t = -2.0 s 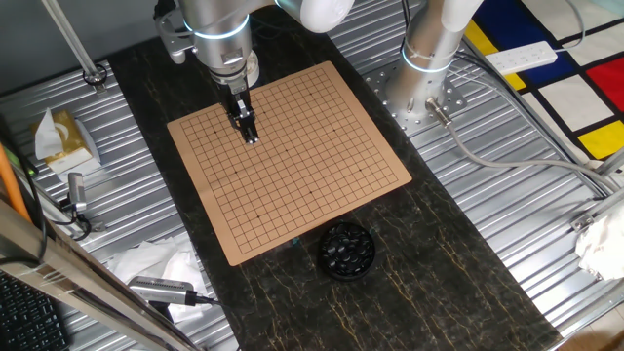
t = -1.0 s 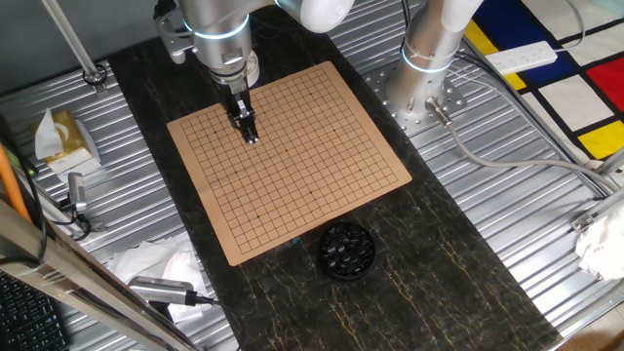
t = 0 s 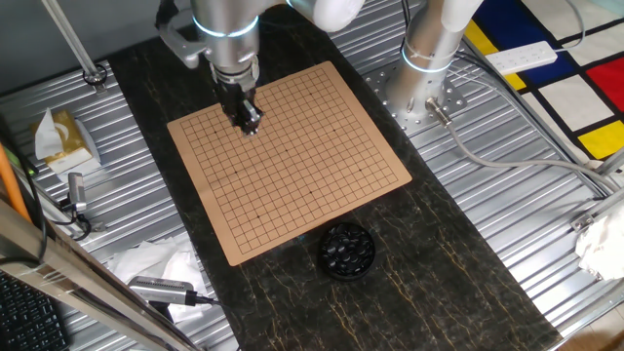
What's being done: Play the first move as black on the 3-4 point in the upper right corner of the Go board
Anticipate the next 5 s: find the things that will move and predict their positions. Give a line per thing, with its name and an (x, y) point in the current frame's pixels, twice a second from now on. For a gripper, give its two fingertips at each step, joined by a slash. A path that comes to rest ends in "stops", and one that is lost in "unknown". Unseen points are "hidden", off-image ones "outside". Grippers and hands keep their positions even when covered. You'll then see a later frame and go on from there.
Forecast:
gripper: (248, 136)/(236, 125) (248, 142)/(247, 142) (251, 141)/(251, 141) (265, 153)/(265, 153) (272, 165)/(272, 165) (270, 171)/(270, 171) (269, 171)/(269, 171) (271, 168)/(271, 168) stops

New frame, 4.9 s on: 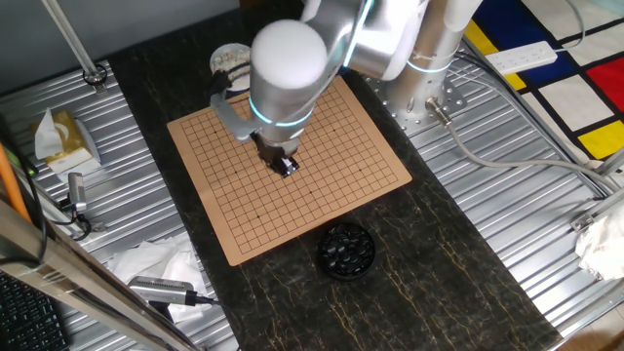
gripper: (272, 166)/(272, 166) (272, 166)/(272, 166) (277, 182)/(277, 182) (279, 187)/(279, 187) (280, 187)/(280, 187) (280, 187)/(280, 187) (283, 194)/(283, 194) (293, 218)/(293, 218) (299, 224)/(299, 224) stops

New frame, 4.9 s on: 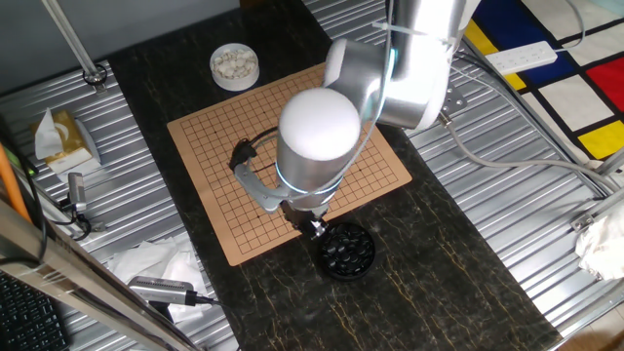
gripper: (297, 225)/(297, 225) (303, 230)/(299, 227) (323, 261)/(311, 248) (322, 258)/(314, 250) (318, 253)/(318, 253) (318, 253)/(318, 253) (332, 258)/(325, 252) (342, 269)/(335, 263) stops

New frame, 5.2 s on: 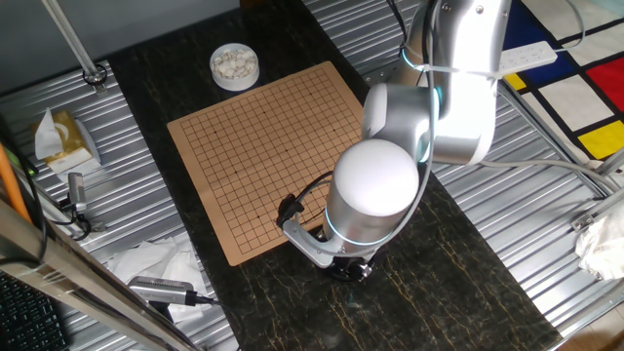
gripper: (341, 267)/(336, 263) (341, 267)/(336, 263) (341, 264)/(336, 260) (341, 259)/(334, 254) (340, 249)/(339, 249) stops

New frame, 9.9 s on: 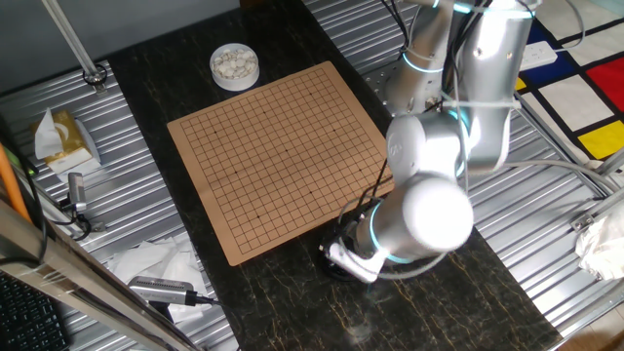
gripper: (339, 255)/(339, 255) (344, 255)/(344, 255) (357, 255)/(349, 251) (364, 254)/(356, 250) (366, 252)/(358, 248) (364, 251)/(356, 246) (361, 256)/(354, 252) (360, 257)/(353, 253) (358, 258)/(351, 254) stops

